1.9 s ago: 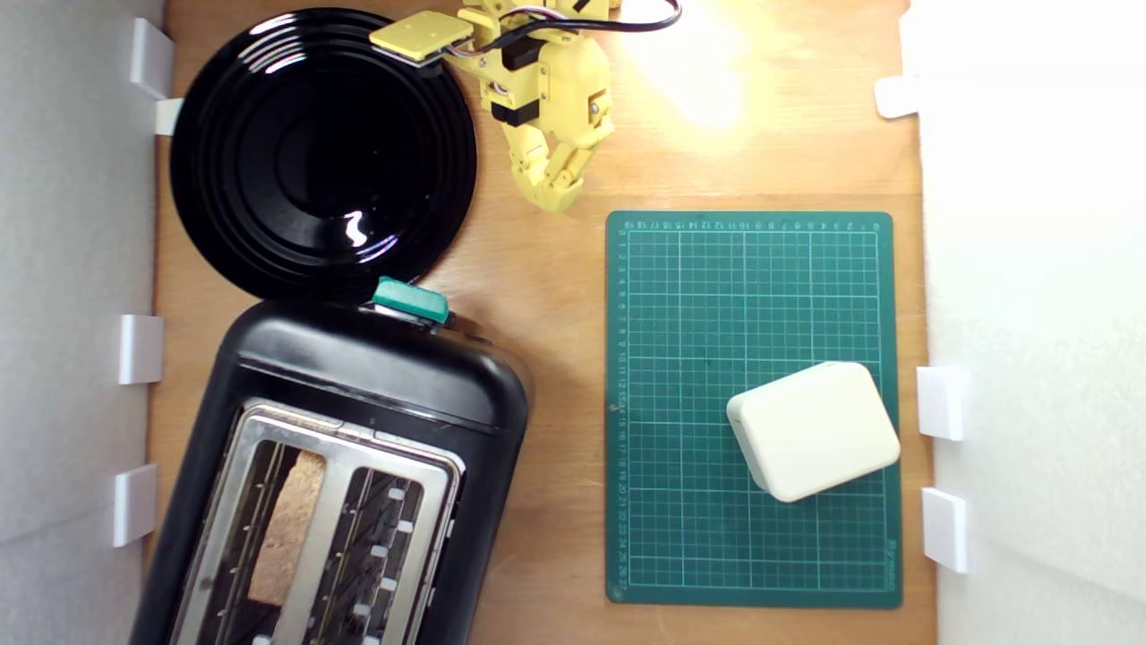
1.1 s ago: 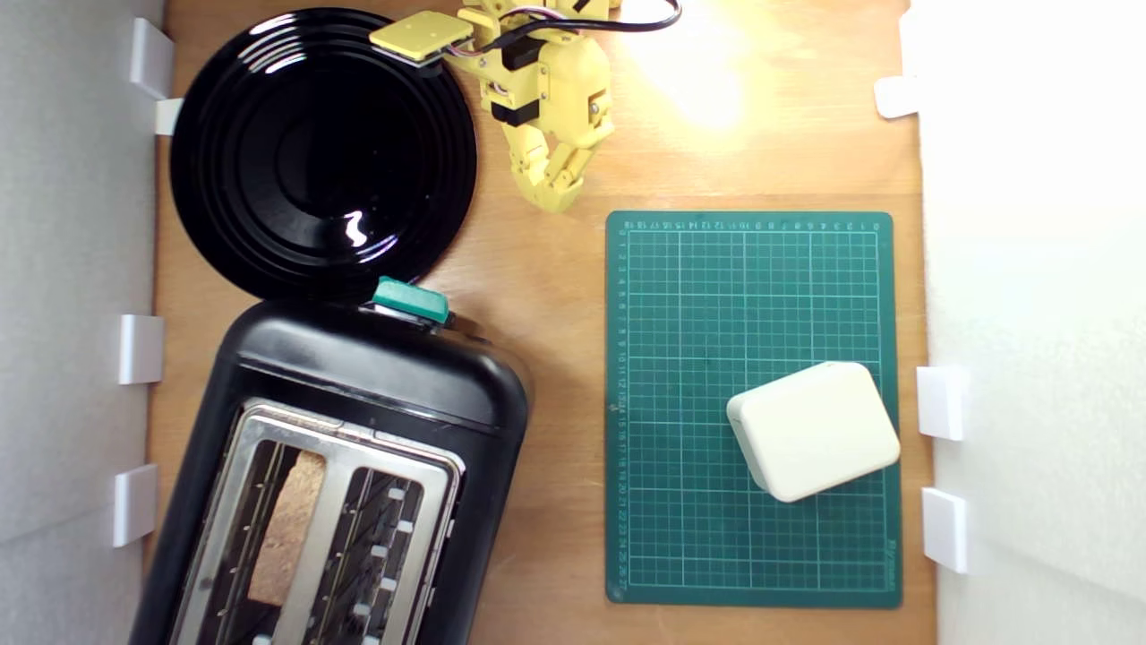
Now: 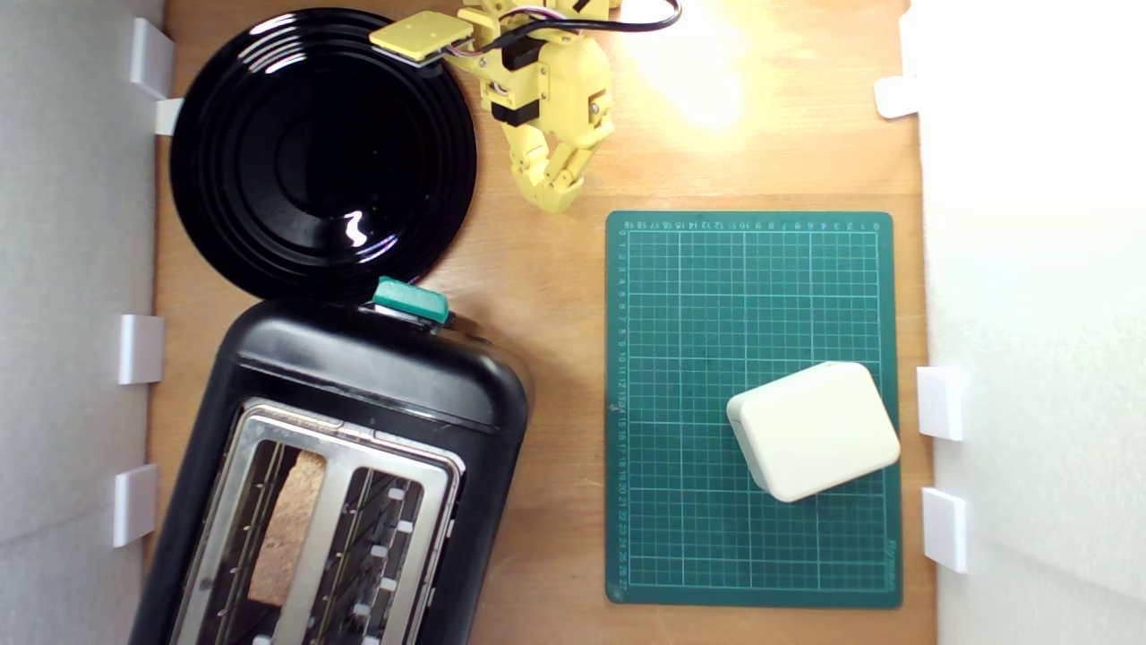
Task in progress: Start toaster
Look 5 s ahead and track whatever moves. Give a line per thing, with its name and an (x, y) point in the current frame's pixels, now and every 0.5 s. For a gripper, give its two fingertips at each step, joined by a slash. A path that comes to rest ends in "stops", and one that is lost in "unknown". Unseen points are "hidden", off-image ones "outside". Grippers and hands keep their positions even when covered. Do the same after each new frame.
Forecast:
yellow gripper: (546, 206)/(557, 210) (534, 207)/(545, 211) (505, 201)/(516, 205) (449, 198)/(463, 202) (403, 221)/(418, 226) (406, 267)/(420, 271) (404, 297)/(419, 300) (393, 308)/(408, 312) (385, 304)/(400, 310) (395, 309)/(409, 314) (404, 311)/(418, 317)

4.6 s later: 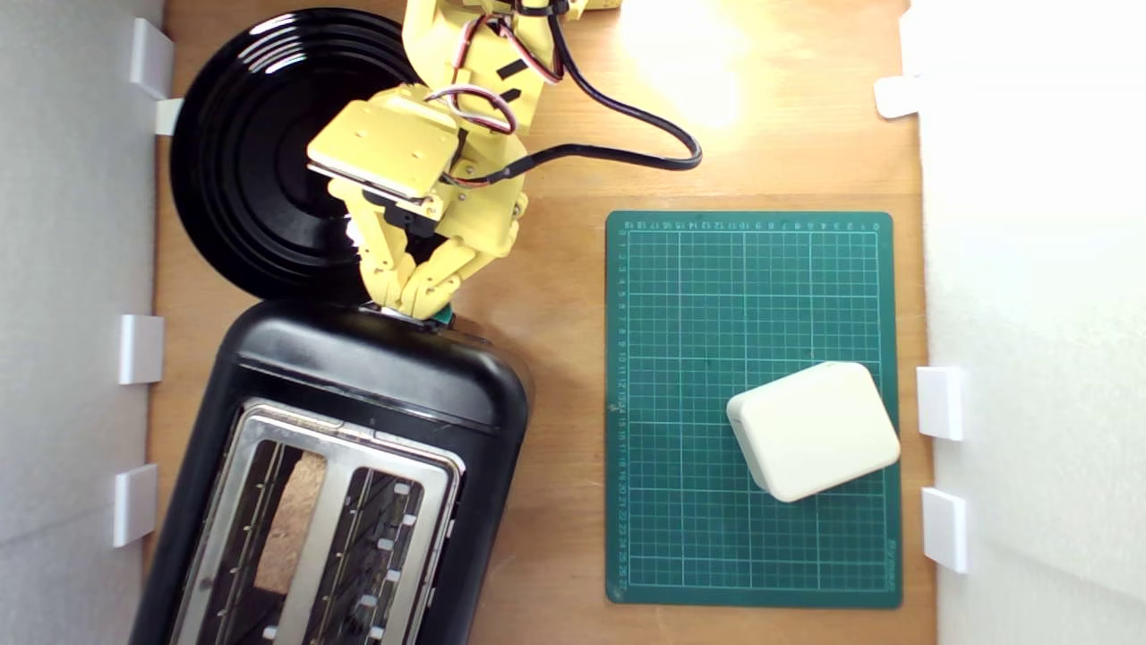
yellow gripper: (398, 310)/(412, 315) (406, 312)/(420, 317) (416, 315)/(429, 319) (424, 317)/(437, 321) (424, 317)/(437, 321) (424, 317)/(437, 321) (424, 317)/(437, 321) (424, 317)/(437, 321) (424, 317)/(436, 321) (423, 317)/(436, 321) (420, 300)/(432, 303)

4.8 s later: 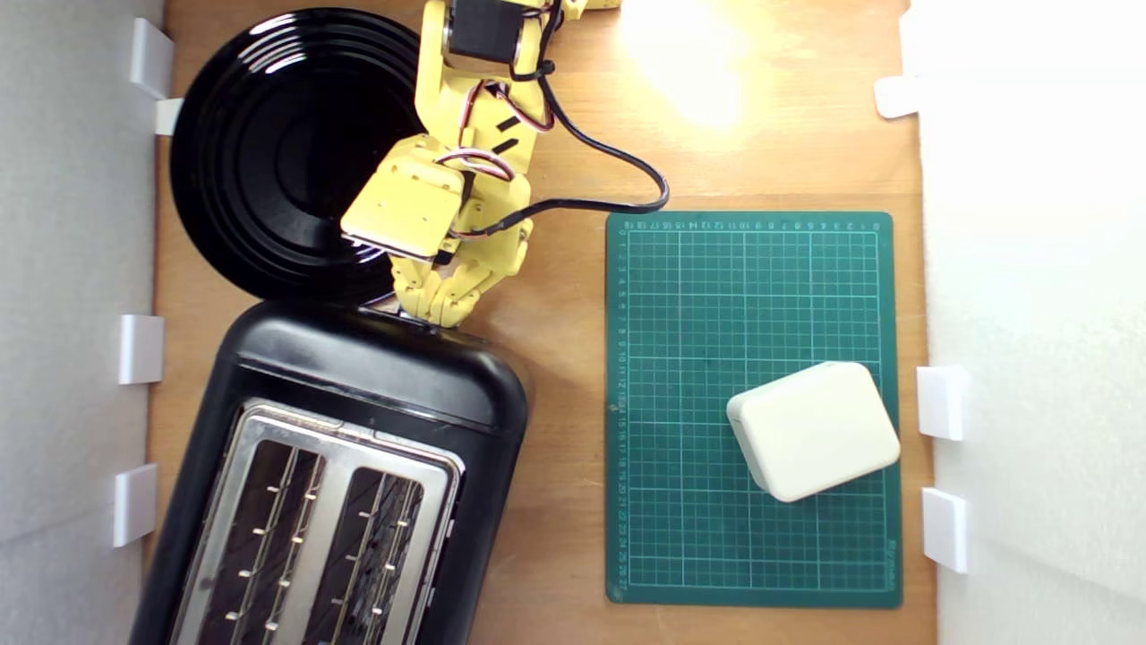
yellow gripper: (423, 317)/(435, 321) (417, 280)/(429, 283) (389, 274)/(405, 279) (403, 228)/(421, 234) (442, 226)/(457, 230) (464, 232)/(477, 236) (488, 224)/(500, 227) (495, 221)/(508, 224) (519, 214)/(530, 217) (542, 206)/(553, 210) (561, 201)/(571, 204)

